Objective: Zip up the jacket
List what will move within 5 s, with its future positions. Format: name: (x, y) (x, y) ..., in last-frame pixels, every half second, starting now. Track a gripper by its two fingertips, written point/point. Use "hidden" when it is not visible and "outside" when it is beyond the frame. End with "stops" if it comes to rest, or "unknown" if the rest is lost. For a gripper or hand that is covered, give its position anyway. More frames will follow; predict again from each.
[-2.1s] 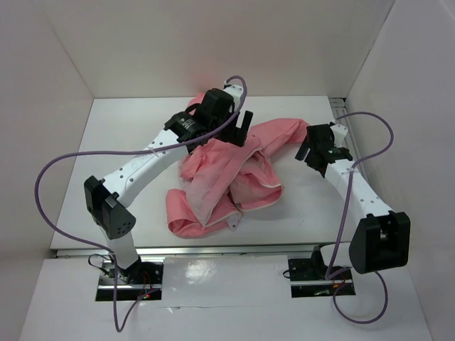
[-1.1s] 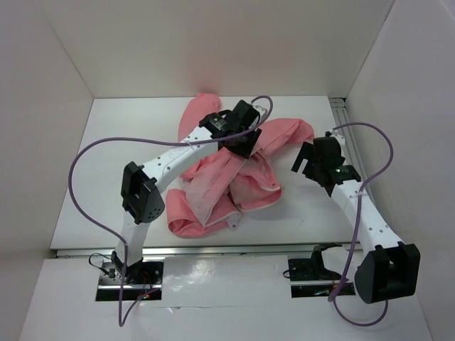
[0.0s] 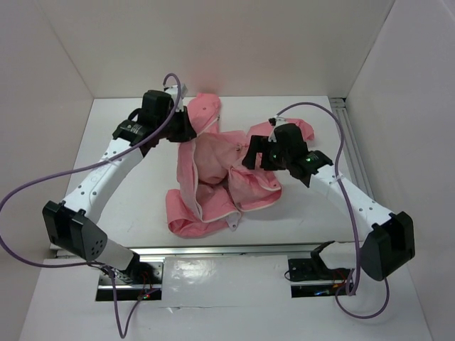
pink jacket: (223, 167) (223, 167) (223, 167) (223, 167) (223, 167) (223, 166) (225, 161) (239, 152) (240, 159) (240, 166) (240, 166)
robot's left gripper: (194, 134)/(195, 134) (191, 132)/(191, 132) (189, 130)/(189, 130) (190, 129)/(190, 129) (190, 129)/(190, 129) (191, 129)/(191, 129) (187, 105)/(187, 105) (177, 64)/(177, 64) (208, 132)/(208, 132) (214, 148)/(214, 148) (215, 150)/(215, 150)
robot's right gripper: (243, 162)/(264, 163) (259, 148)/(283, 151) (259, 173)/(281, 177) (255, 176)/(275, 179) (260, 170)/(277, 174) (269, 170)/(270, 171) (295, 140)/(295, 140) (360, 73)/(360, 73) (308, 125)/(326, 132) (252, 134)/(265, 139) (238, 133)/(243, 138)

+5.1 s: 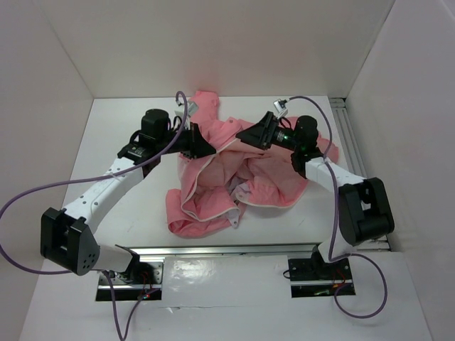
robot's left gripper: (215, 150)/(215, 150) (216, 150)/(216, 150) (215, 150)/(215, 150) (215, 151)/(215, 151) (208, 147)/(220, 153) (220, 119)/(231, 128) (231, 130)/(239, 134) (238, 131)/(241, 135) (239, 133)/(241, 135) (240, 134)/(243, 138) (243, 135)/(244, 136)

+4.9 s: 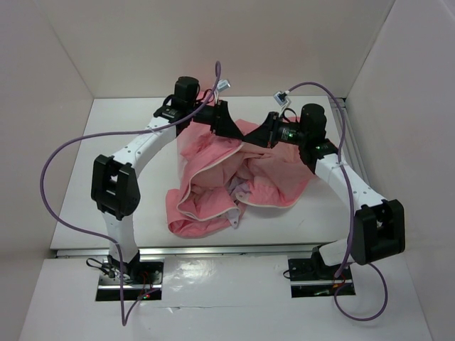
pink jacket: (240, 166) (240, 166) (240, 166) (240, 166) (238, 165) (223, 162) (220, 163) (221, 162) (225, 159) (230, 163) (229, 166)
robot's left gripper: (243, 135)/(244, 137) (245, 132)/(245, 133) (234, 133)/(235, 133) (224, 126)/(226, 126) (222, 128)/(224, 128) (187, 120)/(189, 119) (181, 126)/(183, 125) (181, 126)/(183, 124) (182, 109)/(184, 108) (182, 112)/(184, 111) (181, 136)/(183, 134)
robot's right gripper: (242, 138)/(243, 138) (244, 139)/(244, 139) (258, 134)/(276, 132) (310, 170)/(327, 185) (312, 164)/(312, 164) (223, 132)/(228, 132) (241, 103)/(265, 103) (250, 163)/(260, 162) (288, 105)/(288, 105) (245, 193)/(264, 185) (225, 121)/(244, 119)

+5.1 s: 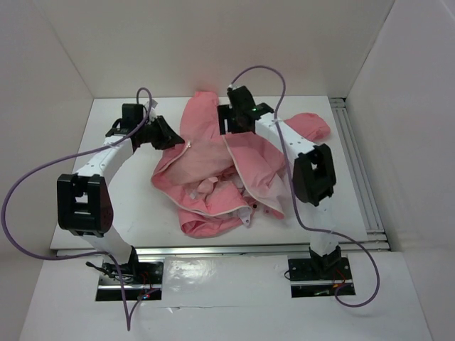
robot's left gripper: (180, 142)/(182, 140) (176, 140)/(178, 139) (176, 134)/(178, 133) stops
robot's right gripper: (221, 132)/(240, 130) (234, 142)/(235, 142) (244, 127)/(246, 127) (210, 179)/(223, 174) (214, 149)/(227, 146) (216, 155)/(228, 153) (212, 157)/(221, 155) (208, 157)/(218, 155) (210, 154)/(214, 153) (229, 146)/(233, 145) (214, 146)/(227, 143)

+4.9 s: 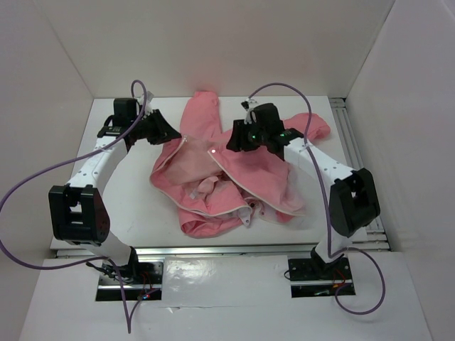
robot's left gripper: (178, 136)/(180, 135) (180, 137)/(182, 136) (181, 137)/(183, 136) (189, 138)/(191, 137) (197, 134)/(200, 133) (199, 130)/(201, 129) stops
robot's right gripper: (226, 147)/(236, 146) (208, 153)/(219, 150) (215, 152)/(215, 152) (232, 141)/(233, 141) (225, 148)/(226, 148) (215, 145)/(216, 145) (212, 143)/(213, 143) (209, 142)/(210, 142) stops

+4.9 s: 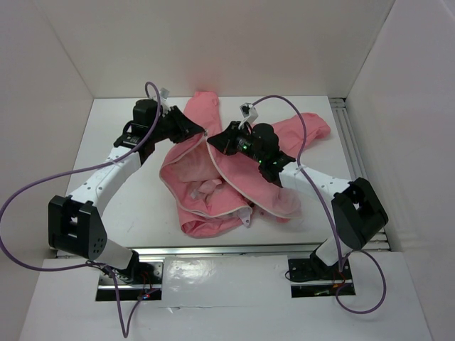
robot's left gripper: (201, 130)/(203, 128) (201, 131)/(203, 130) (201, 132)/(203, 130) (200, 132)/(202, 130) (202, 133)/(204, 131) (203, 133)/(204, 131) (204, 135)/(206, 133) (202, 120)/(211, 116) (222, 99)/(230, 97) (231, 104)/(238, 103) (232, 107)/(234, 106)
robot's right gripper: (209, 139)/(209, 139) (209, 138)/(210, 138) (209, 137)/(210, 137) (211, 133)/(211, 133) (214, 131)/(215, 131) (215, 131)/(215, 131) (217, 130)/(217, 130) (229, 109)/(229, 109) (234, 106)/(234, 105) (233, 110)/(234, 110) (234, 112)/(235, 112)

